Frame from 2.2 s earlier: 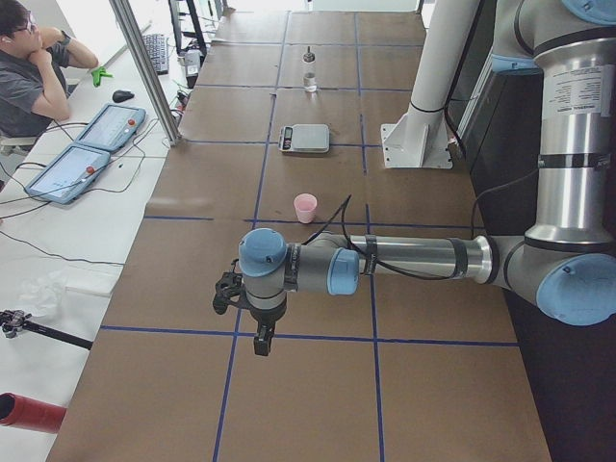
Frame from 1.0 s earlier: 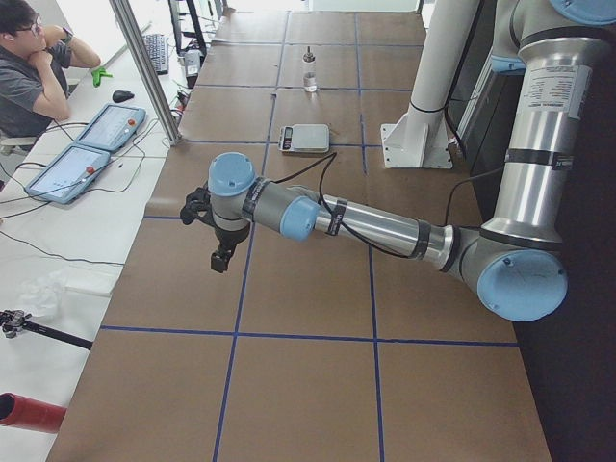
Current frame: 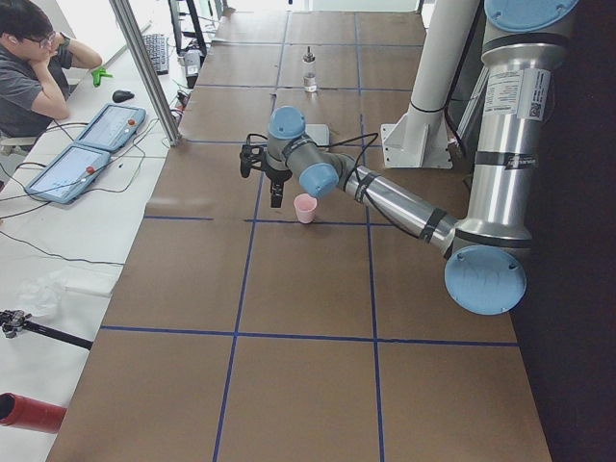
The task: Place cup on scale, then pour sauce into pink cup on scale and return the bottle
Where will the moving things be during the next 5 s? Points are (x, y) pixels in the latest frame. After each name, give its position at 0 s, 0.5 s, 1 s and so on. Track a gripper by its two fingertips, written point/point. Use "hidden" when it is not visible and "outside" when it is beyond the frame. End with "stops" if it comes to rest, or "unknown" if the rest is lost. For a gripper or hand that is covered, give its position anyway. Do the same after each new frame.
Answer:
pink cup: (305, 208) (305, 208) (305, 208) (305, 208) (305, 208) (305, 208) (303, 196) (301, 181) (301, 158) (301, 135) (302, 118)
robot's left gripper: (275, 205)/(276, 180) (300, 221)/(296, 198) (299, 224)/(295, 202) (302, 223)/(298, 202) (305, 222)/(301, 202) (306, 221)/(304, 208) (306, 211)/(306, 211) (301, 180)/(301, 180) (303, 130)/(302, 129) (308, 121)/(307, 120) (308, 123)/(307, 123)

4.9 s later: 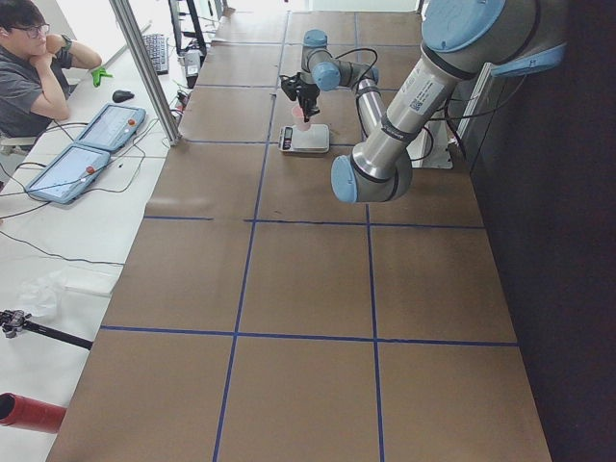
pink cup: (301, 117) (305, 121) (309, 124) (311, 126) (311, 126) (311, 126) (311, 126) (311, 126) hidden hidden hidden
robot's left gripper: (307, 122)/(307, 121) (313, 126)/(312, 126) (315, 128)/(315, 127) (320, 124)/(313, 113) (308, 109)/(300, 93) (284, 107)/(279, 89) (267, 117)/(265, 97) (246, 141)/(250, 122) (226, 178)/(239, 160) (218, 190)/(233, 172) (217, 193)/(231, 175)
robot's right gripper: (286, 2)/outside (286, 2)/outside (286, 2)/outside outside outside (318, 8)/(321, 0) (328, 29)/(329, 21) (326, 43)/(326, 33) (321, 61)/(321, 50) (316, 69)/(316, 58) (312, 75)/(312, 63)

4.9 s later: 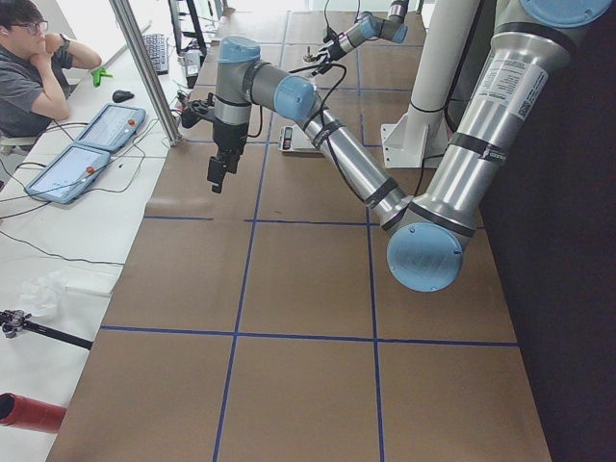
clear glass sauce bottle: (309, 72) (309, 72) (309, 72) (309, 70) (306, 62) (300, 61) (296, 62) (295, 67) (294, 71) (293, 75) (292, 76)
robot's left gripper: (217, 192)/(232, 174) (215, 194)/(229, 176) (214, 194)/(228, 176) (212, 193)/(227, 175) (213, 197)/(228, 179) (215, 230)/(234, 209) (222, 284)/(244, 260) (227, 307)/(247, 281) stops
robot's right gripper: (312, 74)/(313, 62) (310, 79)/(311, 66) (309, 81)/(310, 68) (306, 78)/(307, 69) (305, 69)/(304, 59) (299, 65)/(295, 54) (294, 71)/(288, 57) (291, 80)/(286, 65) stops

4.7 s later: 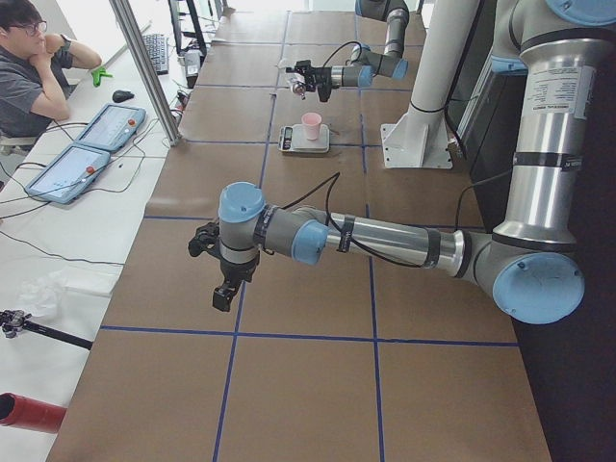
clear glass sauce bottle: (293, 77) (292, 75) (293, 75) (294, 74) (296, 74) (297, 77) (298, 77) (299, 72) (294, 65) (288, 57) (291, 56)
robot's left gripper: (226, 308)/(247, 281) (227, 310)/(247, 284) (227, 312)/(247, 285) (227, 311)/(247, 284) (225, 308)/(246, 281) (224, 305)/(245, 278) (224, 303)/(244, 276) (222, 301)/(243, 275) (220, 299)/(241, 273) (220, 298)/(241, 272) (219, 291)/(241, 266)
robot's right gripper: (290, 82)/(286, 70) (289, 77)/(286, 67) (288, 71)/(285, 62) (290, 72)/(288, 64) (292, 76)/(290, 66) (293, 82)/(291, 70) (295, 84)/(291, 70) (297, 84)/(293, 67) (295, 76)/(292, 62) (285, 65)/(283, 52) (284, 62)/(285, 52)

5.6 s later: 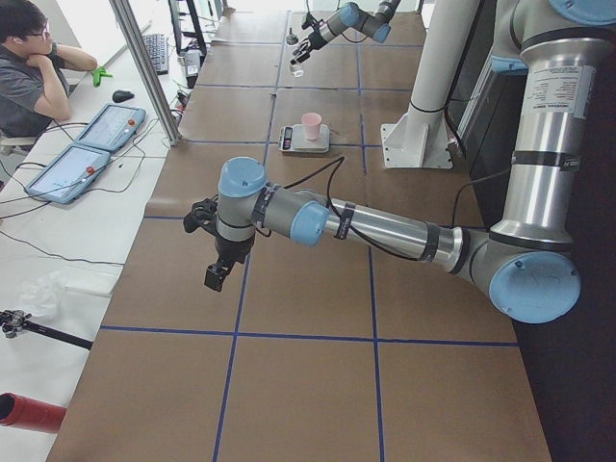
clear glass sauce bottle: (295, 56) (298, 61) (301, 66) (302, 69) (302, 70) stops
robot's right gripper: (292, 63)/(293, 55) (296, 70)/(298, 62) (298, 74)/(299, 66) (299, 76)/(301, 69) (300, 78)/(302, 70) (300, 79)/(302, 71) (301, 79)/(303, 69) (306, 79)/(308, 68) (320, 76)/(322, 63) (335, 71)/(337, 57) (333, 51)/(334, 34)

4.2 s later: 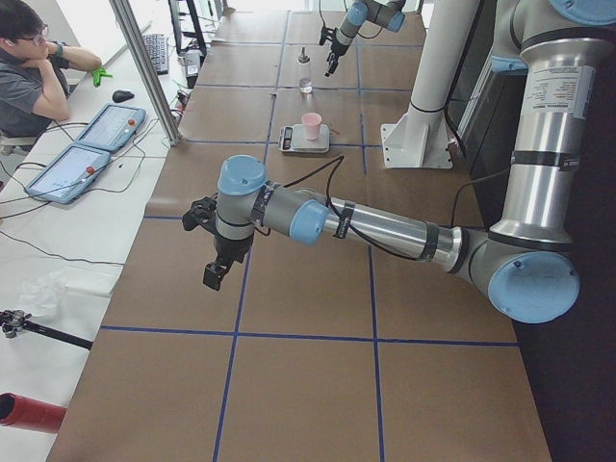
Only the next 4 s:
robot's left gripper: (216, 287)/(238, 262) (217, 289)/(239, 264) (216, 285)/(238, 261) (216, 283)/(238, 258) (217, 286)/(239, 261) (221, 293)/(242, 268) (231, 313)/(251, 286) (257, 333)/(273, 302) (260, 334)/(276, 303)
robot's right gripper: (327, 75)/(328, 61) (336, 66)/(338, 50) (327, 41)/(327, 24) (303, 15)/(303, 2) (294, 8)/(293, 1) (298, 10)/(296, 3) (302, 11)/(300, 3) stops

